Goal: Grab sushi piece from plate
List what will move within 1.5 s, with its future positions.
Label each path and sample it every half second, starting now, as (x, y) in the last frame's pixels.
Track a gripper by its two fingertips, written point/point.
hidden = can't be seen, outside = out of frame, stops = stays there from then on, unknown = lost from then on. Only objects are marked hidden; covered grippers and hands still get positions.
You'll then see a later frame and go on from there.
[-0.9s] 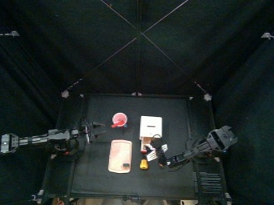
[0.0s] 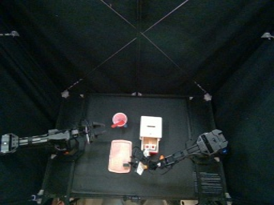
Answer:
right gripper: (128, 163)/(131, 157) (125, 167)/(127, 160) stops

